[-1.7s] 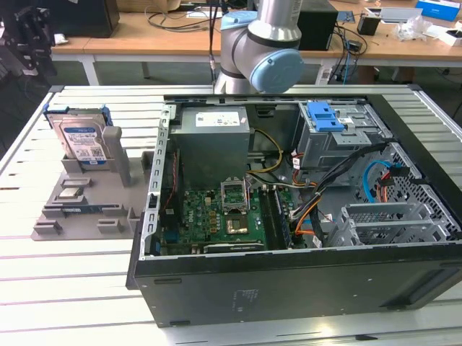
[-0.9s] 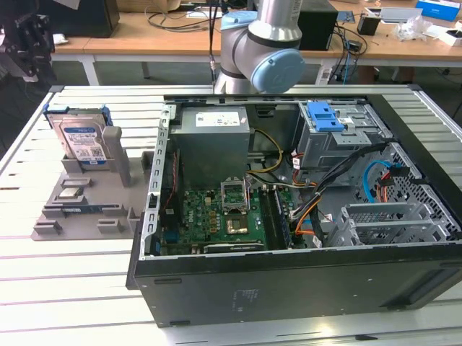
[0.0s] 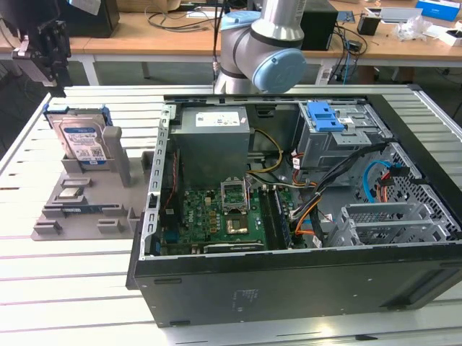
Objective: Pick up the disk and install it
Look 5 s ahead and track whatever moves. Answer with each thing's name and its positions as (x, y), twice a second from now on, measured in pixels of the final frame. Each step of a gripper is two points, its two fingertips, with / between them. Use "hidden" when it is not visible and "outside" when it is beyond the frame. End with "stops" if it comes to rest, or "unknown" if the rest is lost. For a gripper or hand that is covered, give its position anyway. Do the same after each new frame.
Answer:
black robot gripper: (58, 96)/(68, 85) (57, 97)/(68, 84) (57, 99)/(69, 85) (58, 106)/(69, 91) (59, 113)/(70, 98) (60, 119)/(71, 103) (62, 124)/(72, 108) (64, 128)/(74, 112) (66, 133)/(75, 117) stops

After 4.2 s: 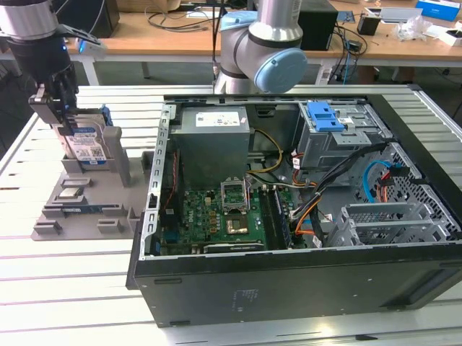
hard disk in blue caddy: (82, 138) (82, 138) (82, 138) (82, 138) (82, 137) (83, 137) (83, 137) (83, 137) (82, 134) (80, 129) (78, 122)
black robot gripper: (66, 135)/(76, 119) (67, 135)/(76, 119) (67, 135)/(76, 120) (68, 135)/(76, 121) (68, 135)/(75, 123) (69, 134)/(74, 125) (69, 134)/(73, 127) (69, 134)/(73, 127) (68, 130)/(71, 123) (65, 125)/(69, 117) (61, 118)/(66, 110)

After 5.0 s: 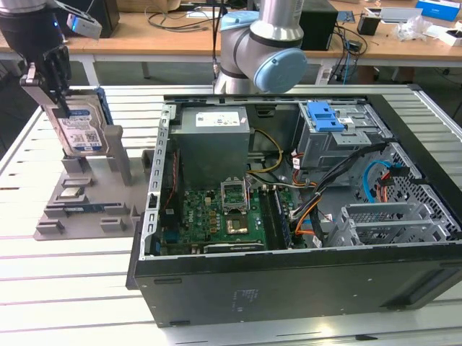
hard disk in blue caddy: (78, 122) (76, 114) (73, 106) (71, 99) (69, 91) (66, 83) (63, 75) (60, 66) (57, 57) (54, 47) (51, 40)
black robot gripper: (61, 118)/(66, 110) (58, 109)/(62, 101) (54, 100)/(58, 92) (50, 91)/(55, 84) (46, 82)/(51, 75) (43, 73)/(48, 66) (39, 64)/(44, 58) (35, 55)/(40, 49) (31, 45)/(36, 38) (26, 35)/(32, 28) (22, 24)/(28, 18)

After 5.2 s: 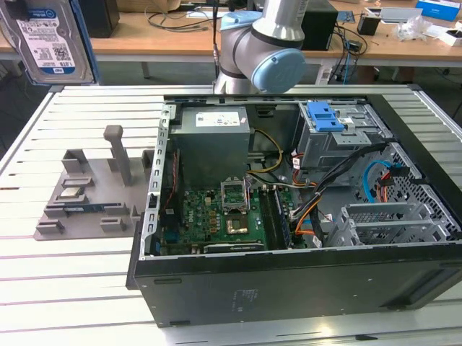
hard disk in blue caddy: (50, 37) (48, 29) (46, 23) (45, 18) (48, 18) (51, 18) (62, 18) (79, 18) (100, 18) (123, 18) (148, 19)
black robot gripper: (20, 19)/(26, 14) (16, 7)/(22, 4) outside outside outside outside outside outside outside outside outside

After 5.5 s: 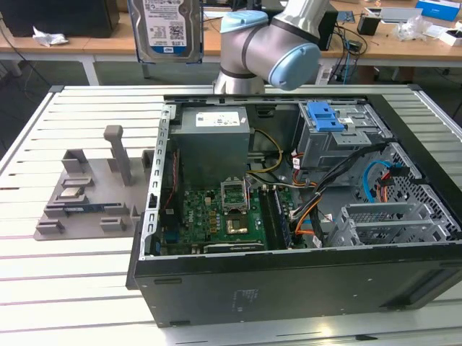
hard disk in blue caddy: (165, 20) (184, 22) (201, 24) (216, 26) (230, 28) (241, 29) (250, 31) (260, 32) (269, 34) (280, 36) (292, 38)
black robot gripper: outside outside (187, 3)/(188, 0) (203, 5)/(203, 2) (218, 8)/(219, 3) (230, 10)/(230, 5) (240, 13)/(240, 7) (250, 15)/(250, 9) (261, 17)/(260, 11) (272, 19)/(271, 13) (285, 22)/(283, 15)

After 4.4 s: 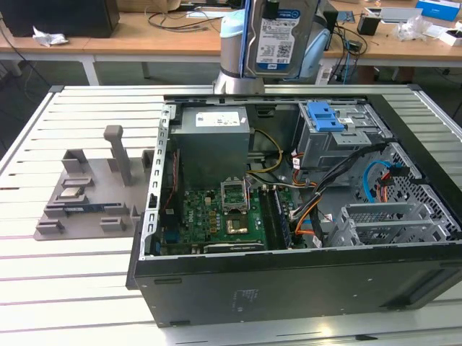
hard disk in blue caddy: (277, 35) (290, 37) (298, 41) (301, 45) (307, 52) (311, 59) (314, 64) (317, 70) (320, 75) (323, 80) (326, 86)
black robot gripper: (269, 19)/(269, 12) (282, 21)/(281, 15) (290, 25)/(288, 19) (293, 30)/(292, 23) (298, 40)/(296, 32) (302, 47)/(300, 39) (306, 53)/(303, 45) (308, 59)/(306, 51) (311, 65)/(309, 57) (315, 71)/(312, 62) (317, 77)/(315, 68)

